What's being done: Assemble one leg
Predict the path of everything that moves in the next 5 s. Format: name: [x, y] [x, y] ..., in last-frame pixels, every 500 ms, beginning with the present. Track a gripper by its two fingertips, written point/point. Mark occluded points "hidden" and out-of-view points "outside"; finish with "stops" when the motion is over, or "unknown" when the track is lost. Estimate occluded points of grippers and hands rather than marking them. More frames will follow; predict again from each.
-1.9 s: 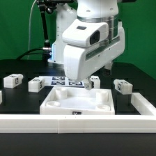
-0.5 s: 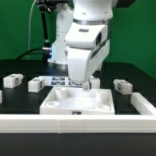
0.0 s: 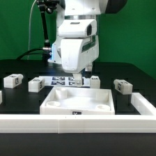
white square tabletop: [78, 102] [78, 102] [78, 102] [77, 102] [76, 102] [78, 102] [85, 103] [98, 103] [108, 105] stops
gripper: [80, 85]/[87, 78] [87, 91]/[89, 84] [86, 100]/[88, 92] [86, 98]/[86, 95] [86, 97]/[86, 96] [85, 97]/[85, 96] [88, 97]/[87, 96] [97, 97]/[96, 96] [104, 99]/[104, 98] [106, 102]/[102, 96] [107, 103]/[101, 95]

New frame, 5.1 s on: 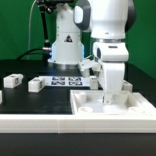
gripper: [107, 103]/[101, 95] [113, 83]/[110, 77] [111, 81]/[112, 77] [112, 81]/[124, 78] [115, 81]/[133, 78] [118, 81]/[139, 79] [119, 81]/[139, 79] [116, 82]/[135, 81] [114, 86]/[133, 85] [115, 89]/[134, 88] [120, 89]/[129, 88]

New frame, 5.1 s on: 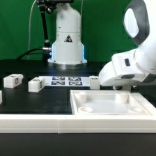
white table leg with tags: [122, 87] [122, 85] [126, 65] [129, 66] [132, 67] [135, 68] [139, 70] [142, 76] [141, 85] [140, 91] [140, 93]
gripper: [120, 89]/[129, 88] [121, 83]/[129, 82] [124, 66]/[133, 66] [128, 63]/[137, 62] [131, 61]/[141, 60] [134, 60]/[146, 58] [131, 64]/[142, 63] [137, 67]/[150, 66] [135, 74]/[148, 73] [134, 80]/[147, 79] [134, 87]/[146, 86]

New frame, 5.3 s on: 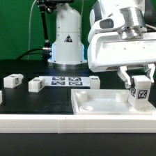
gripper: [134, 87]/[147, 86] [126, 89]/[153, 87] [127, 82]/[155, 80] [127, 79]/[155, 76] [127, 82]/[155, 78] [127, 85]/[154, 79] [131, 88]/[147, 85] [132, 88]/[145, 86] [132, 87]/[146, 88] [135, 86]/[147, 89] [133, 86]/[149, 90]

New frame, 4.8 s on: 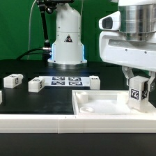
gripper: [135, 86]/[147, 90] [127, 85]/outside [127, 88]/outside [127, 91]/[153, 85] [133, 89]/[145, 87] [133, 89]/[147, 88] [132, 89]/[147, 91] [132, 88]/[143, 91] [131, 88]/[142, 92] [125, 86]/[155, 91] [128, 88]/outside

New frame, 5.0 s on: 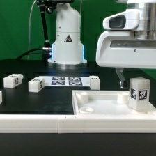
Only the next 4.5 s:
gripper: [128, 88]/outside [128, 91]/outside [136, 91]/[149, 90] [132, 92]/[147, 92] [130, 92]/[143, 94] [130, 91]/[140, 94] [124, 89]/[148, 95] [124, 90]/[155, 92] [128, 91]/outside [127, 92]/[153, 90]

